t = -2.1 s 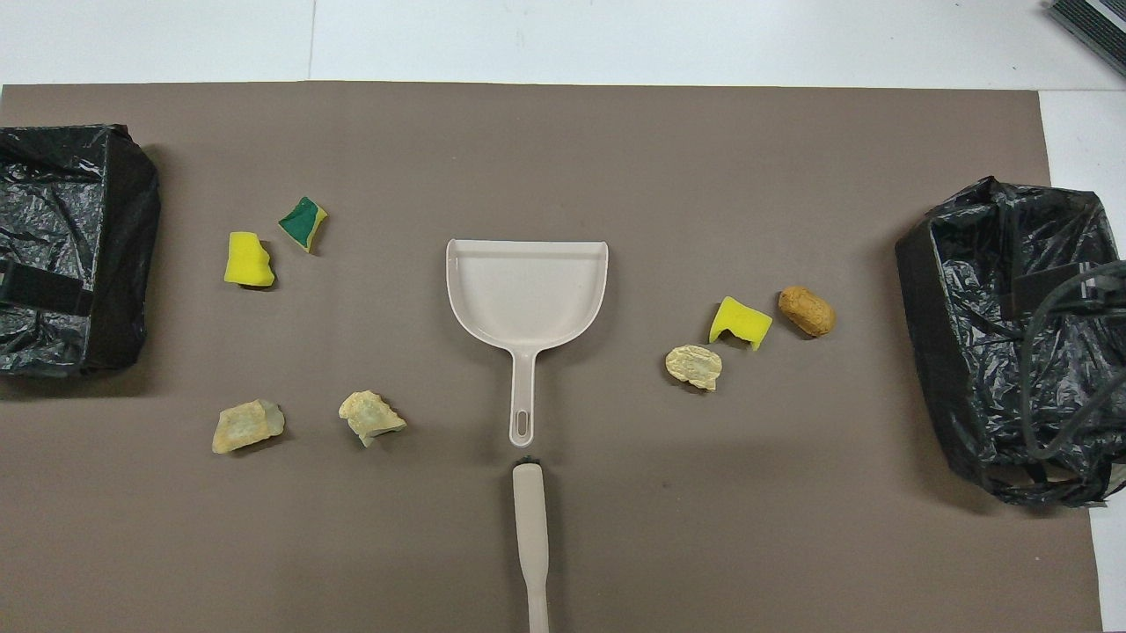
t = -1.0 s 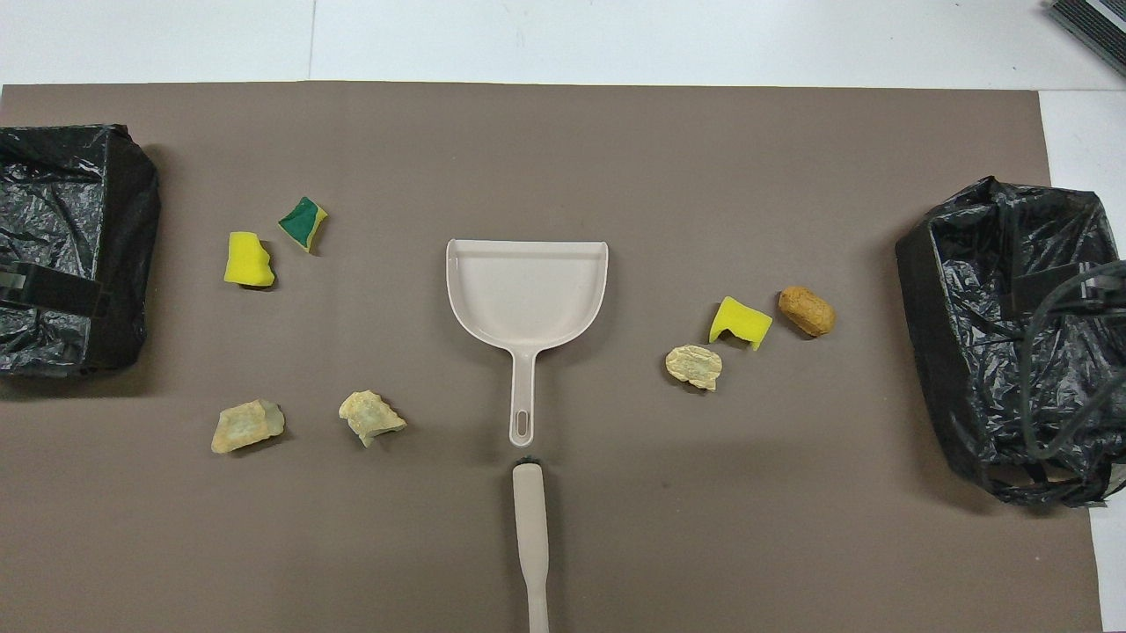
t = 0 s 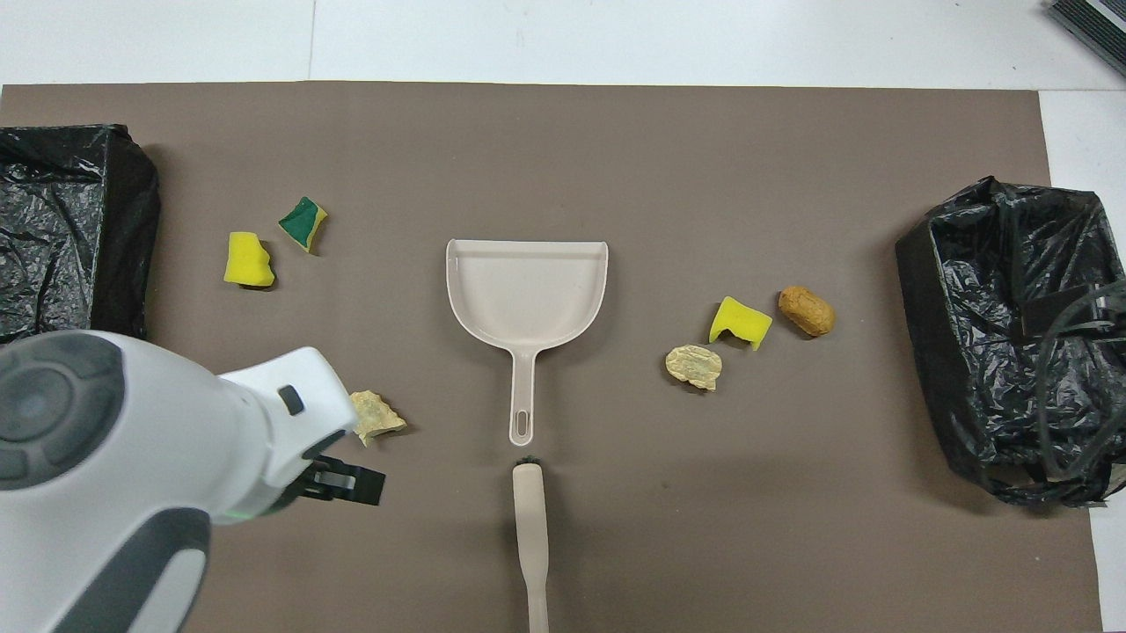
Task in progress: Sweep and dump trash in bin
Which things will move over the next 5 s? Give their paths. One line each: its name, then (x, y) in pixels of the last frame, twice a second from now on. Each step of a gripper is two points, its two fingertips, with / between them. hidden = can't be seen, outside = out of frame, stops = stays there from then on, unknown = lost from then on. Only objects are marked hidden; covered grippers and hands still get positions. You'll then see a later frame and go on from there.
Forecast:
beige dustpan: (526, 313) (526, 313) (526, 313) (526, 313) (526, 313) (526, 313) (526, 313) (533, 303) (562, 291) (583, 335) (608, 374)
beige hand brush: (531, 550) (531, 550) (531, 550) (531, 550) (531, 550) (531, 550) (468, 576) (371, 508) (241, 455) (184, 471) (221, 480)
robot's left gripper: (356, 482)/(269, 465) (496, 562)/(417, 551) (568, 624)/(498, 617) (577, 630)/(508, 625) (566, 630)/(515, 627) (541, 629)/(522, 627) outside (375, 569)/(352, 569) (261, 506)/(237, 512) (209, 517)/(186, 526) (238, 526)/(215, 533)
robot's right gripper: (1110, 344)/(1013, 337) (1035, 347)/(941, 349) (865, 325)/(782, 332) (705, 345)/(628, 343) (614, 353)/(542, 343) (545, 391)/(479, 379) (541, 400)/(508, 394) (553, 382)/(530, 385) (644, 352)/(623, 366) (677, 351)/(667, 374) (705, 361)/(704, 386)

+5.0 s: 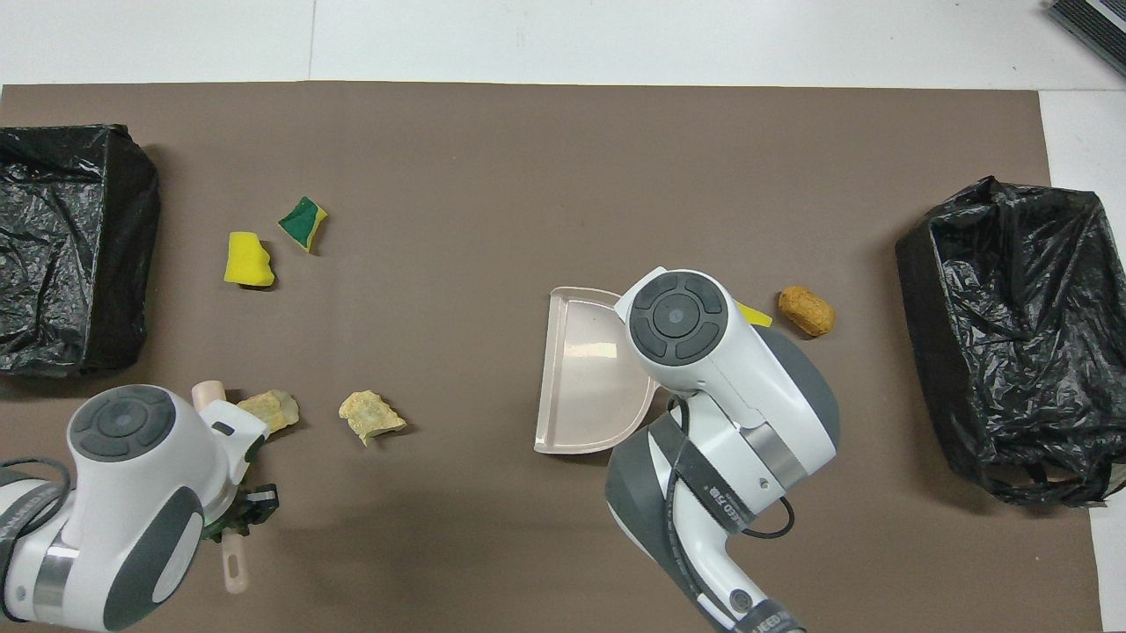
beige dustpan: (609, 375) (611, 383) (611, 387) (610, 387) (607, 387) (607, 387) (607, 387) (607, 387) (606, 387) (599, 389) (595, 394)
beige hand brush: (222, 480) (287, 457) (261, 398) (212, 305) (205, 232) (228, 259) (281, 328) (328, 389) (318, 411) (306, 441) (388, 451)
yellow sponge piece: (248, 260) (248, 260) (248, 260) (245, 259) (237, 255) (257, 273) (309, 345) (342, 402) (352, 395) (358, 388) (405, 369)
green and yellow sponge piece: (303, 223) (303, 223) (303, 223) (303, 223) (303, 223) (309, 223) (365, 291) (418, 348) (433, 352) (433, 352) (448, 350)
beige food wedge: (264, 417) (334, 389) (351, 379) (354, 380) (354, 380) (354, 380) (360, 391) (376, 414) (385, 417) (390, 414) (432, 405)
ridged beige food chunk: (371, 417) (376, 414) (378, 413) (378, 413) (378, 413) (378, 413) (389, 418) (412, 429) (419, 434) (420, 434) (443, 441)
robot's left gripper: (238, 526)/(216, 533) (330, 511)/(309, 514) (254, 465)/(231, 464) (190, 339)/(170, 333) (181, 275)/(163, 265) (201, 308)/(185, 298) (253, 385)/(238, 373) (324, 437)/(308, 426) (305, 464)/(283, 460) (326, 490)/(305, 497) (409, 490)/(390, 497)
robot's right gripper: (705, 361)/(704, 386) (708, 364)/(709, 389) (705, 367)/(706, 391) (703, 367)/(704, 392) (702, 367)/(702, 392) (702, 367)/(702, 392) (702, 367)/(702, 392) (702, 367)/(702, 392) (702, 368)/(702, 392) (690, 374)/(690, 398) (689, 378)/(690, 402)

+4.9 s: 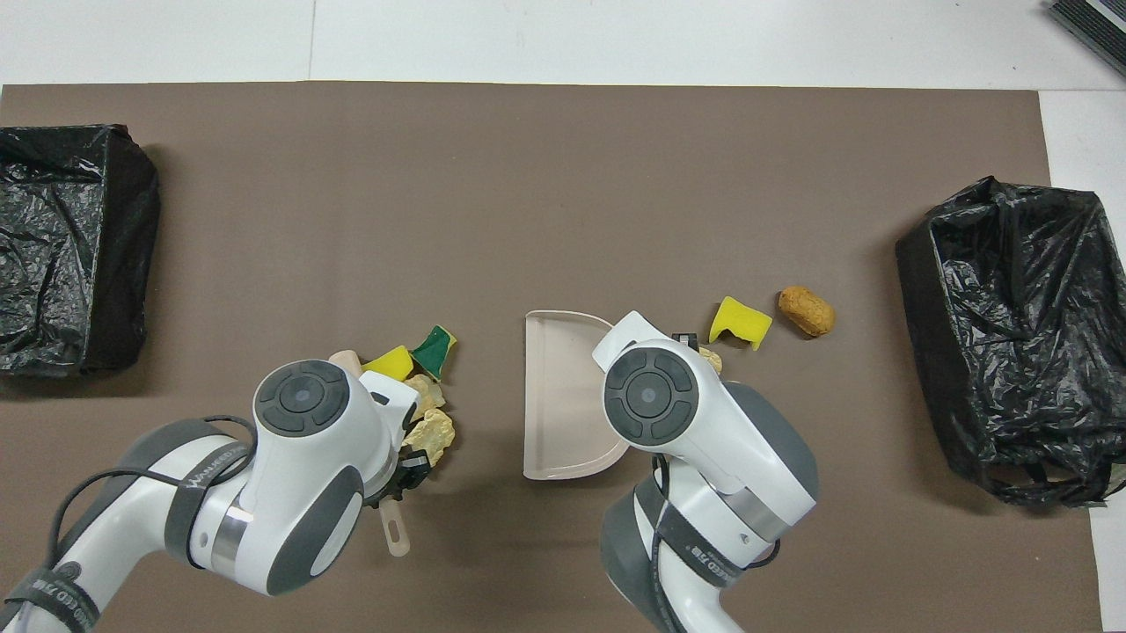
beige dustpan: (595, 394) (597, 397) (598, 399) (600, 401) (606, 409) (617, 410) (617, 408) (609, 390) (629, 385) (640, 386) (620, 406)
beige hand brush: (371, 448) (487, 460) (547, 455) (495, 460) (491, 483) (545, 501) (556, 515) (495, 532) (485, 553) (507, 541) (519, 502)
yellow sponge piece: (387, 368) (510, 373) (593, 371) (594, 362) (601, 370) (614, 373) (614, 369) (604, 351) (622, 346) (635, 345) (612, 366)
green and yellow sponge piece: (433, 352) (515, 343) hidden (588, 389) (594, 396) (607, 399) (605, 397) (595, 376) (615, 373) (628, 373) (605, 394)
beige food wedge: (415, 403) (505, 415) hidden (598, 422) (607, 431) (621, 434) (619, 433) (608, 411) (629, 408) (642, 408) (621, 427)
ridged beige food chunk: (429, 434) (503, 468) hidden (538, 447) (545, 457) (565, 447) (568, 443) (548, 428) (563, 424) (565, 431) (554, 446)
robot's left gripper: (395, 490)/(376, 497) (517, 514)/(498, 518) (576, 502)/(556, 503) (516, 497)/(495, 501) (497, 530)/(477, 536) (566, 551)/(546, 555) (579, 565)/(558, 568) (512, 594)/(490, 597) (504, 629)/(483, 631) (522, 605)/(503, 607) (528, 553)/(509, 553)
robot's right gripper: (689, 378)/(689, 403) (692, 381)/(693, 406) (693, 383)/(694, 407) (696, 382)/(697, 406) (705, 390)/(706, 414) (718, 393)/(719, 417) (718, 392)/(719, 416) (705, 375)/(705, 398) (724, 369)/(724, 394) (735, 370)/(735, 395) (712, 383)/(714, 408)

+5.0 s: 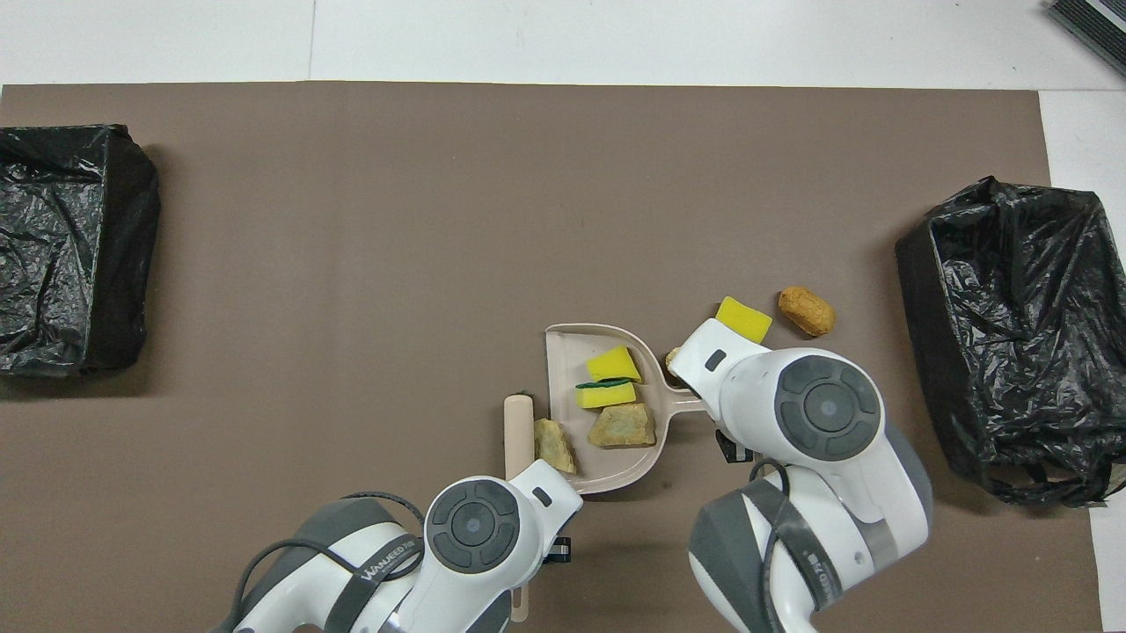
beige dustpan: (619, 406) (614, 410) (606, 413) (593, 401) (579, 385) (590, 367) (668, 353) (799, 352) (951, 335) (1075, 341) (1124, 368)
beige hand brush: (519, 501) (555, 515) (538, 532) (526, 552) (521, 575) (524, 583) (527, 573) (525, 559) stops
yellow sponge piece: (612, 366) (605, 369) (594, 373) (582, 360) (570, 343) (580, 324) (653, 309) (775, 304) (924, 289) (1028, 298) (1023, 329)
green and yellow sponge piece: (605, 394) (607, 399) (597, 401) (584, 389) (570, 372) (580, 354) (654, 340) (778, 338) (927, 323) (1029, 331) (1025, 354)
beige food wedge: (621, 427) (624, 429) (616, 431) (602, 419) (587, 402) (596, 387) (672, 375) (801, 375) (952, 362) (1065, 370) (1086, 391)
ridged beige food chunk: (554, 447) (590, 460) (576, 462) (561, 450) (544, 434) (549, 419) (621, 409) (747, 413) (889, 392) (993, 393) (1011, 414)
robot's left gripper: (528, 553)/(509, 552) (562, 571)/(542, 569) (561, 585)/(540, 588) outside outside outside outside outside (531, 596)/(459, 599) (424, 464)/(345, 461) (251, 385)/(159, 374)
robot's right gripper: (711, 383)/(714, 408) (705, 383)/(709, 407) (697, 383)/(702, 407) (688, 381)/(690, 405) (674, 365)/(675, 389) (672, 355)/(671, 379) (758, 331)/(759, 358) (910, 330)/(913, 359) (1074, 312)/(1075, 341) outside outside

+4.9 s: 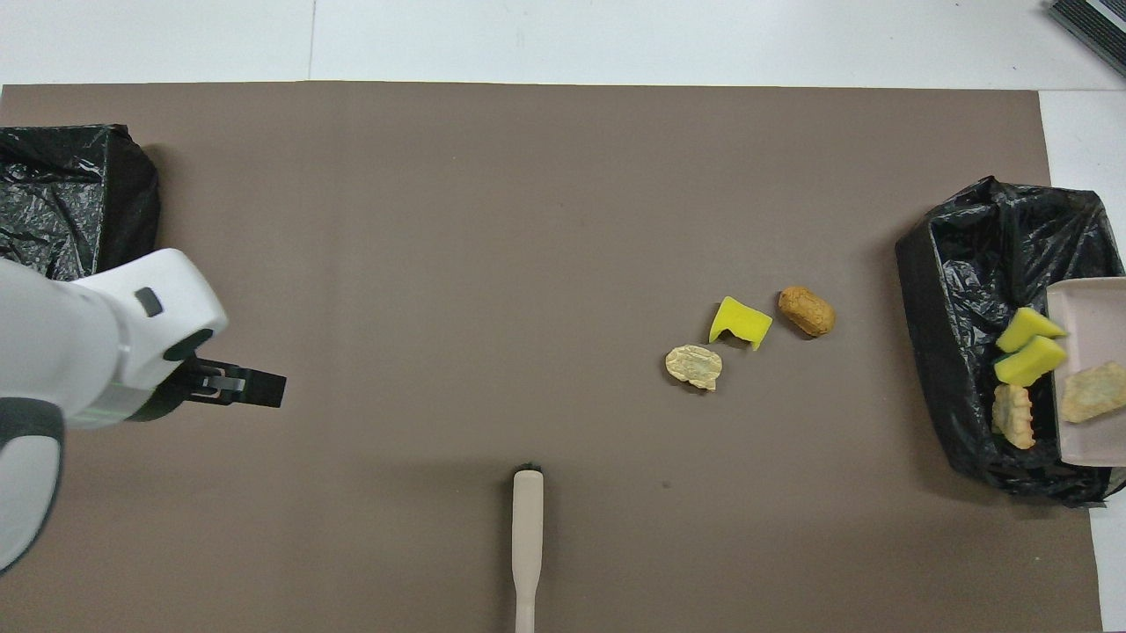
beige dustpan: (1124, 369) (1124, 361) (1124, 321) (991, 249) (840, 236) (708, 259) (620, 266) (548, 297) (533, 306) stops
yellow sponge piece: (1029, 329) (983, 334) (982, 334) (982, 334) (982, 334) hidden (982, 334) stops
green and yellow sponge piece: (1029, 360) (997, 316) (996, 315) (996, 315) hidden hidden (996, 315) stops
beige food wedge: (1094, 392) (1036, 384) (1034, 383) (1034, 383) hidden hidden (1034, 383) stops
robot's left gripper: (273, 391)/(183, 380) (140, 369)/(31, 360) (119, 323)/(9, 317) (101, 327)/outside (91, 326)/outside (80, 326)/outside (82, 327)/outside stops
robot's right gripper: outside outside outside outside (948, 253)/(929, 279) (784, 300)/(759, 316) (653, 312)/(627, 318) (558, 360)/(532, 361) (536, 387)/(513, 385) (571, 403)/(505, 392) (546, 501)/(474, 490)

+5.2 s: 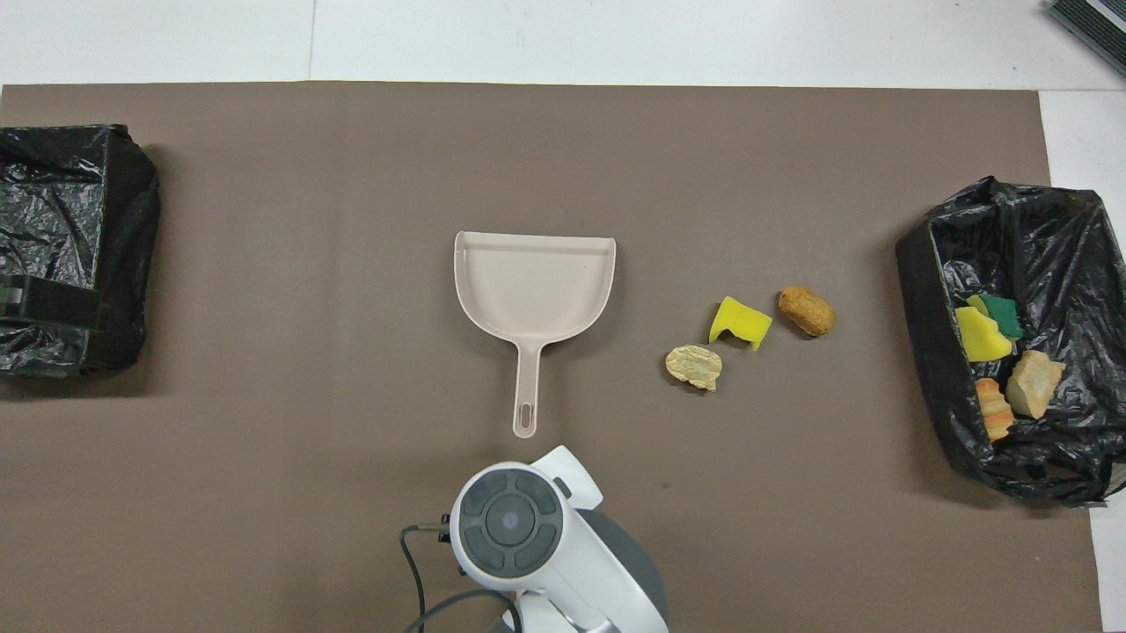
beige dustpan: (533, 306) (533, 306) (533, 306) (533, 306) (533, 306) (529, 297) (511, 289) (516, 323) (532, 356) (539, 376) (537, 387)
beige hand brush: hidden (526, 556) (529, 564) (576, 552) (697, 520) (808, 437) (880, 339) (889, 285) (833, 286) (761, 308) (725, 325)
notched yellow sponge piece: (741, 322) (741, 322) (741, 322) (741, 322) (741, 322) (741, 322) (741, 322) (741, 322) (737, 323) (723, 331) (700, 345)
brown nugget: (806, 311) (806, 311) (806, 311) (806, 311) (806, 311) (806, 311) (806, 311) (806, 311) (796, 320) (785, 329) hidden
robot's left gripper: (98, 315)/outside (313, 301)/(222, 284) (487, 344)/(412, 329) (549, 378)/(483, 367) (545, 380)/(490, 373) (529, 376)/(503, 372) (462, 348)/(444, 336) (447, 365)/(434, 346) (473, 395)/(464, 374) (471, 414)/(462, 393) (466, 423)/(457, 402)
robot's right gripper: (544, 538)/(472, 529) (556, 623)/(487, 619) (536, 631)/(515, 631) (550, 621)/(531, 619) (688, 595)/(668, 591) (833, 501)/(812, 500) (910, 392)/(889, 395) (941, 331)/(921, 338) (870, 326)/(853, 333) (792, 355)/(776, 362) (768, 375)/(750, 380)

